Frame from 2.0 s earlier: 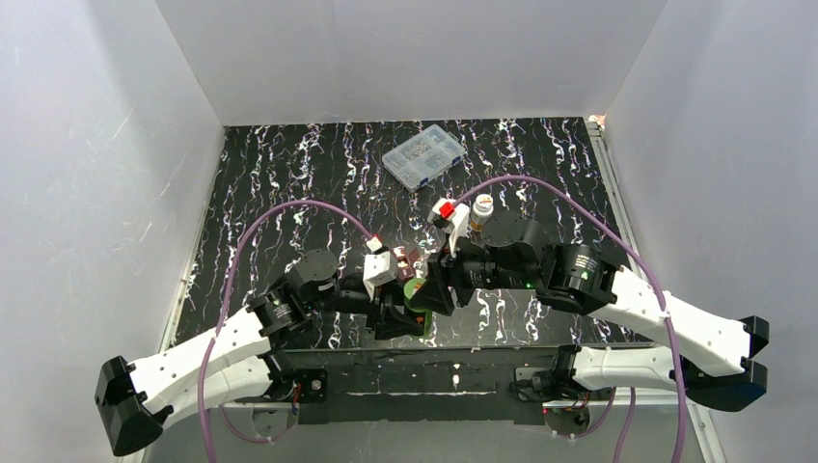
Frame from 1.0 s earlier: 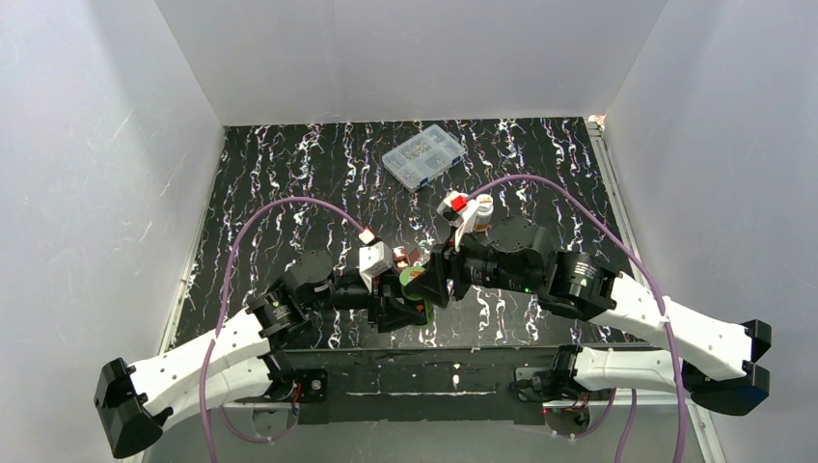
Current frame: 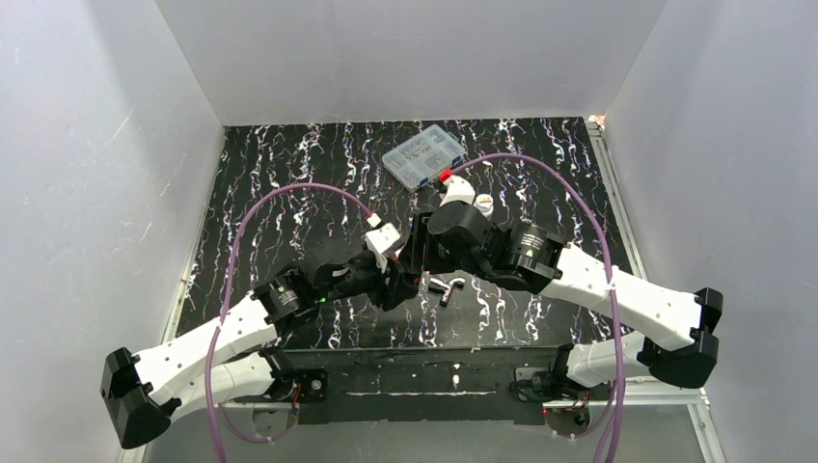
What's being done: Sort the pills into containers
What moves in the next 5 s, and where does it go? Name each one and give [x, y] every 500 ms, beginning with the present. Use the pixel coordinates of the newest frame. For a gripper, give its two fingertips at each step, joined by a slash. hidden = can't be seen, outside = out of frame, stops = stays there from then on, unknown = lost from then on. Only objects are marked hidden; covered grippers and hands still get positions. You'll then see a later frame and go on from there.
green pill bottle: [410, 265] [411, 262] [415, 261] [421, 270] [424, 288] [426, 287] [424, 279] [416, 259] [413, 252] [416, 254] [422, 271]
left gripper: [417, 288]/[408, 261] [418, 283]/[408, 258] [424, 282]/[413, 255] [428, 294]/[423, 265] [428, 311]/[426, 280] [429, 311]/[427, 279] [429, 303]/[425, 271] [426, 281]/[415, 253] [425, 274]/[413, 246] [427, 276]/[418, 248] [428, 297]/[424, 265]
right gripper: [401, 261]/[415, 235] [402, 257]/[415, 232] [406, 259]/[415, 229] [412, 272]/[433, 245] [419, 286]/[429, 255] [421, 280]/[429, 256] [416, 273]/[428, 249] [408, 255]/[421, 228] [405, 248]/[422, 221] [409, 252]/[434, 221] [422, 270]/[428, 239]

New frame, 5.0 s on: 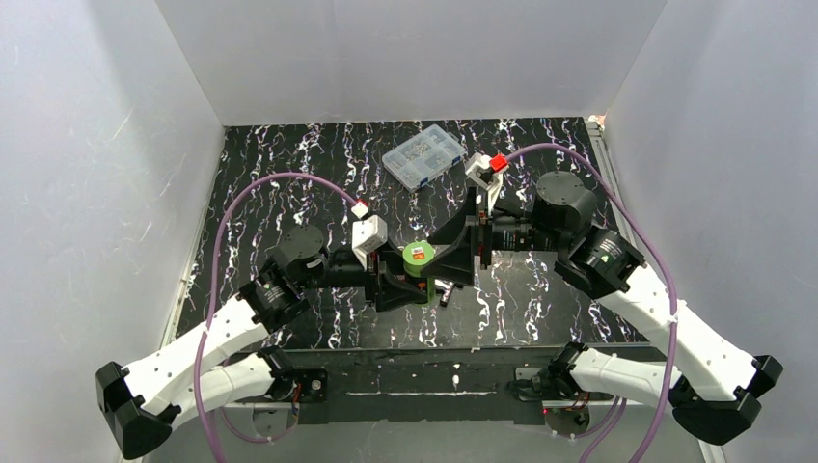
green pill bottle: [422, 271] [425, 276] [424, 273] [419, 256] [414, 244] [418, 259] [424, 274] [427, 276] [426, 273] [417, 241] [412, 234]
left gripper: [428, 297]/[424, 265] [432, 302]/[428, 270] [432, 298]/[427, 266] [428, 279]/[419, 249] [424, 267]/[412, 239] [427, 282]/[419, 252] [430, 300]/[427, 268] [434, 302]/[429, 269] [434, 299]/[428, 266] [429, 265]/[417, 236] [422, 258]/[410, 230]
right gripper: [422, 270]/[428, 239] [422, 270]/[427, 243] [418, 264]/[428, 241] [407, 247]/[424, 223] [402, 236]/[416, 207] [416, 243]/[436, 213] [433, 270]/[431, 237] [428, 272]/[428, 240] [418, 262]/[426, 239] [403, 232]/[423, 207] [402, 226]/[416, 200]

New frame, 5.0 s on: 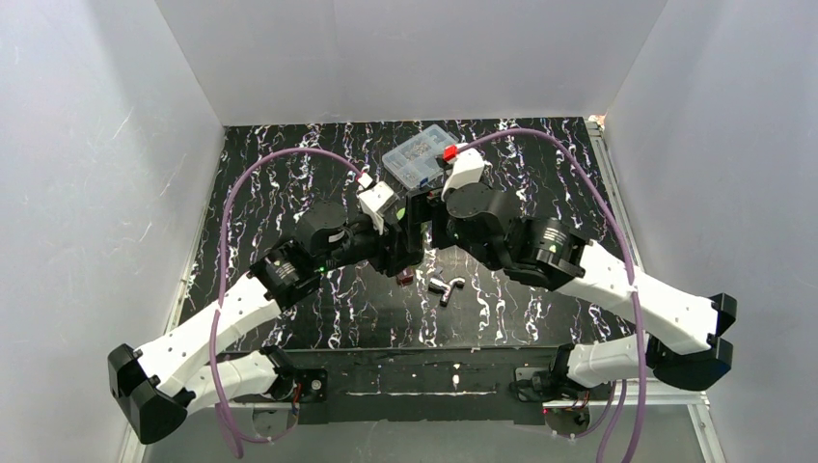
green pill bottle: [412, 233] [419, 251] [426, 268] [429, 268] [427, 254] [420, 242] [421, 250] [424, 269] [425, 271] [422, 264] [413, 251]
left gripper: [422, 257]/[409, 229] [427, 274]/[420, 245] [432, 294]/[429, 262] [435, 294]/[432, 261] [436, 277]/[428, 246] [431, 266]/[419, 236] [430, 274]/[422, 244] [431, 294]/[428, 262] [432, 296]/[429, 264] [431, 285]/[427, 256] [425, 274]/[420, 245]
right gripper: [400, 225]/[413, 198] [423, 236]/[445, 214] [432, 261]/[430, 230] [424, 261]/[430, 233] [411, 245]/[431, 221] [404, 233]/[418, 207] [418, 242]/[435, 214] [426, 260]/[427, 231] [427, 258]/[431, 236] [422, 248]/[431, 232] [441, 257]/[458, 235]

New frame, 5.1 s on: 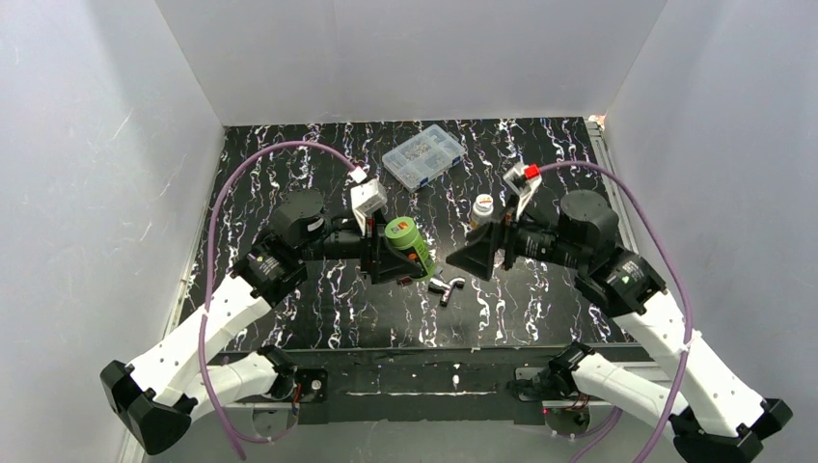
green pill bottle: [410, 248] [410, 231] [413, 230] [411, 228] [405, 228] [408, 234] [411, 237] [378, 219] hidden hidden hidden
left gripper: [423, 271]/[418, 242] [422, 252]/[418, 225] [423, 252]/[421, 225] [423, 249]/[419, 223] [420, 241]/[413, 220] [418, 245]/[415, 228] [419, 249]/[417, 230] [385, 230]/[379, 206] [378, 218]/[352, 216] [378, 217]/[352, 217] [386, 221]/[329, 218]
right gripper: [446, 260]/[465, 235] [434, 274]/[442, 245] [420, 270]/[431, 239] [415, 263]/[428, 239] [410, 265]/[423, 240] [413, 272]/[426, 244] [416, 274]/[430, 243] [442, 234]/[464, 220] [449, 236]/[468, 222] stops

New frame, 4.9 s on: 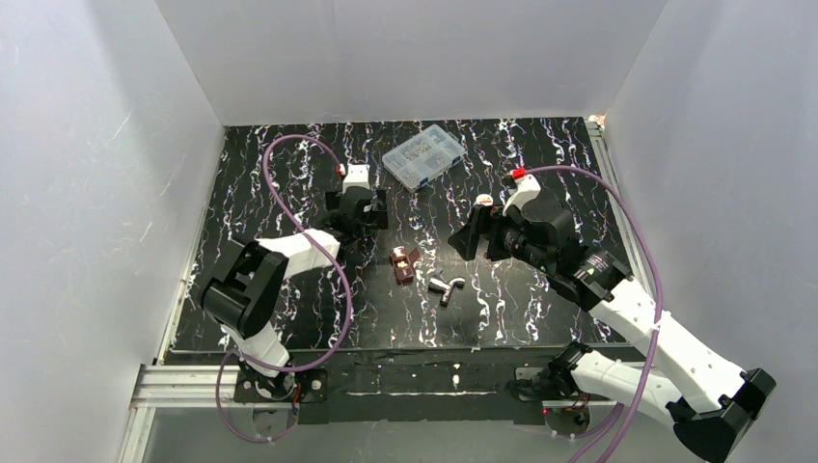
left gripper: [386, 221]/[331, 219] [385, 219]/[325, 217] [364, 227]/[347, 187] [371, 240]/[361, 209] [380, 255]/[375, 237] [389, 266]/[386, 260] stops
right gripper: [447, 240]/[468, 225] [446, 242]/[467, 225] [443, 244]/[458, 217] [435, 247]/[448, 228] [428, 251]/[437, 240] [420, 253]/[426, 251] [411, 254]/[417, 253] [409, 258]/[416, 257] [406, 260]/[413, 258] [402, 260]/[410, 260] [398, 260]/[405, 260]

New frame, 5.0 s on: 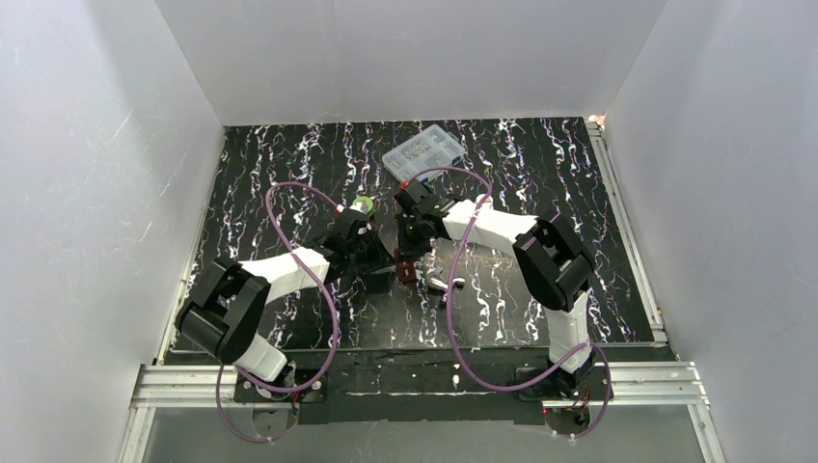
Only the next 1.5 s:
small dark red pill box: [405, 265] [422, 262] stops
left gripper: [395, 265]/[392, 258] [389, 256]/[386, 250] [385, 238]/[376, 206] [357, 234]/[351, 186]
right gripper: [397, 260]/[405, 260] [401, 258]/[409, 260] [397, 224]/[404, 189] [451, 200]/[472, 183]

